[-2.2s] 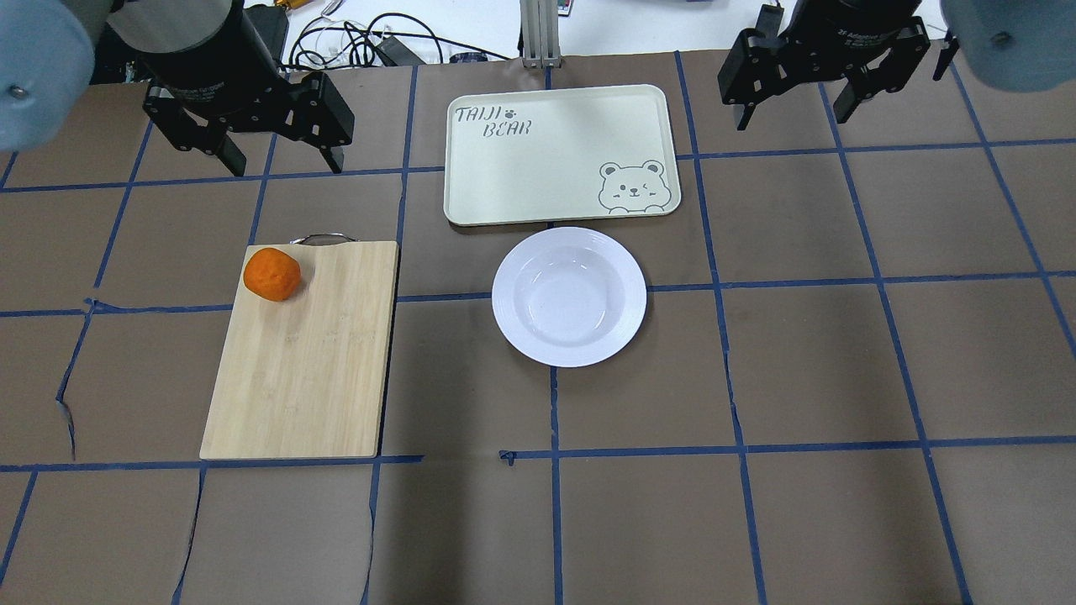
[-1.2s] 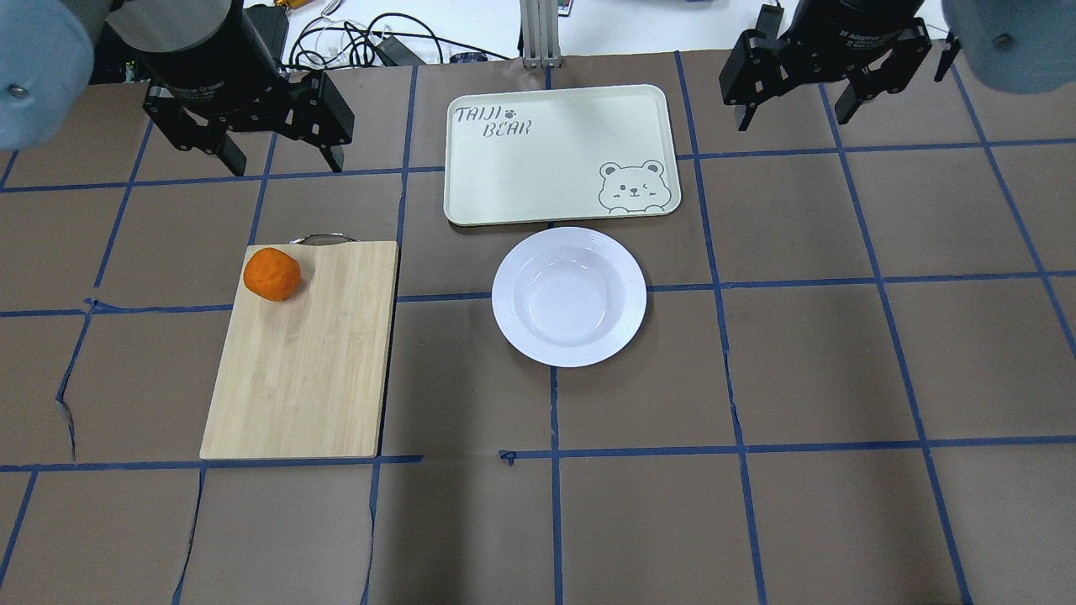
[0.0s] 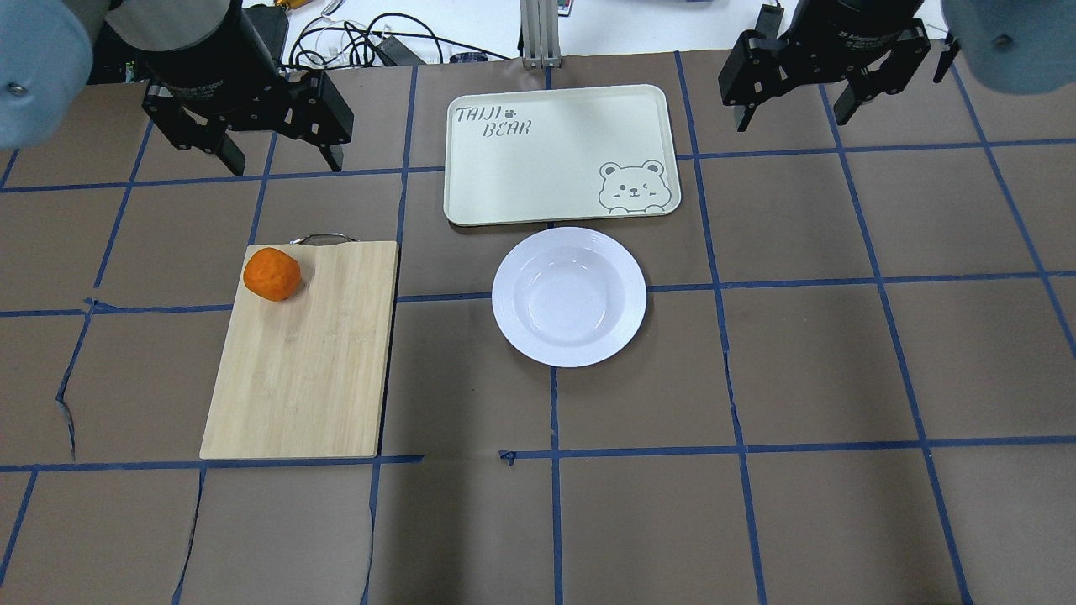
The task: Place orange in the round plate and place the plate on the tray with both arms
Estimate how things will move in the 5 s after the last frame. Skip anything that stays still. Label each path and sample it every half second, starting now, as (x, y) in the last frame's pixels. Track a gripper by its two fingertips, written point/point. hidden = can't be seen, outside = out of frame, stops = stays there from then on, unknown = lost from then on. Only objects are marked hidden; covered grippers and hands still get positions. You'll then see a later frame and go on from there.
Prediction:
orange: (272, 274) (272, 274) (272, 274) (272, 274) (272, 274) (272, 274) (271, 274) (327, 256) (452, 264) (555, 306) (560, 309)
robot's left gripper: (245, 167)/(334, 163) (229, 179)/(317, 173) (230, 229)/(303, 228) (229, 236)/(288, 249) (245, 246)/(295, 267) (252, 261)/(299, 280) (255, 257)/(295, 269) (329, 249)/(375, 253) (470, 266)/(517, 257) (530, 306)/(576, 294) (529, 306)/(586, 292)

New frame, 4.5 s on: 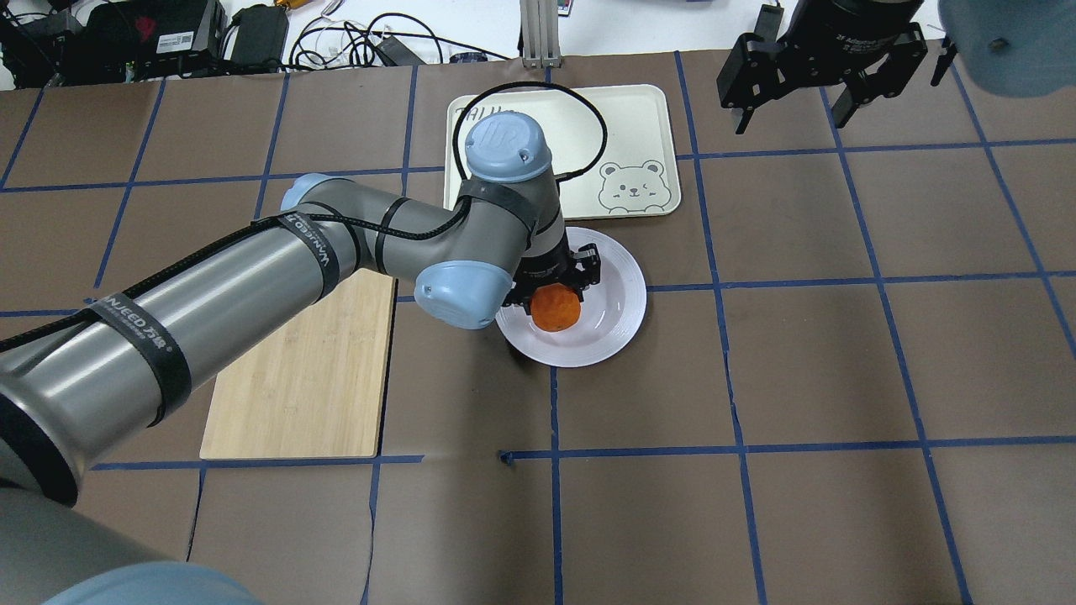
robot's left gripper: (530, 305)/(576, 293) (529, 307)/(586, 292) (479, 242)/(543, 228) (405, 201)/(481, 199) (319, 207)/(401, 209) (284, 220)/(369, 221) (265, 211)/(352, 207) stops
robot's right gripper: (741, 126)/(831, 121) (740, 126)/(831, 121) (740, 126)/(831, 121) (736, 125)/(826, 122) (700, 125)/(781, 134) (658, 149)/(723, 169) (621, 222)/(669, 241) (609, 261)/(651, 282) (603, 269)/(644, 288) (583, 272)/(624, 295) (583, 275)/(624, 297)

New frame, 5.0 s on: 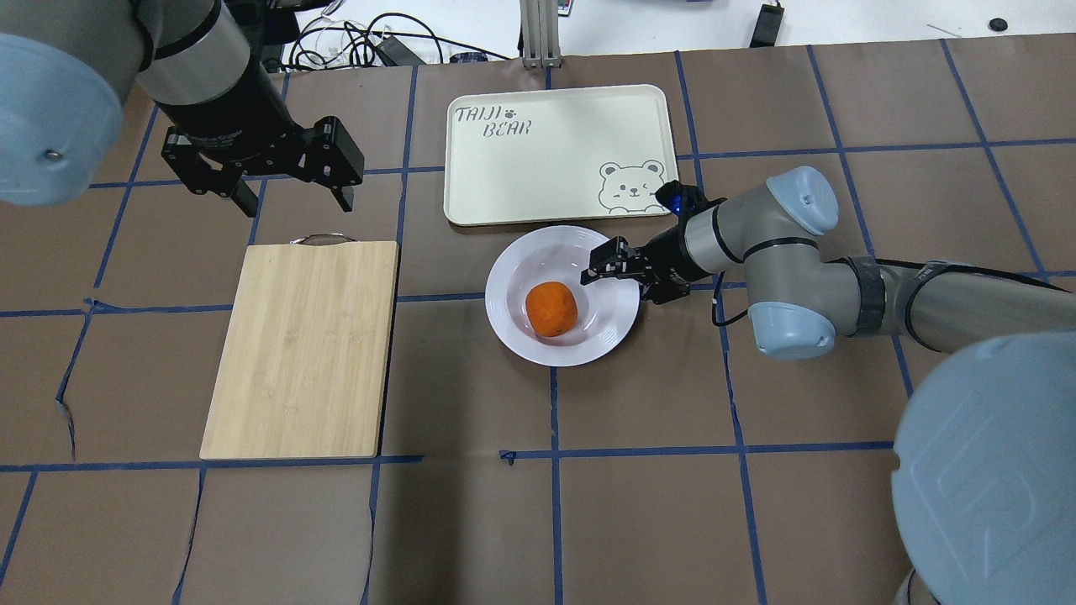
orange: (551, 308) (544, 305) (548, 271) (545, 220) (542, 169) (540, 143) (541, 154) stops
white round plate: (562, 296) (560, 292) (563, 276) (565, 224) (566, 173) (567, 146) (568, 156) stops
robot's right gripper: (584, 275)/(623, 297) (604, 286)/(615, 292) (609, 279)/(613, 281) (611, 223)/(614, 226) (610, 152)/(614, 154) (611, 153)/(616, 156) (606, 156)/(622, 167) (611, 121)/(649, 143) (667, 69)/(725, 82) (715, 68)/(800, 67) (736, 144)/(831, 139)

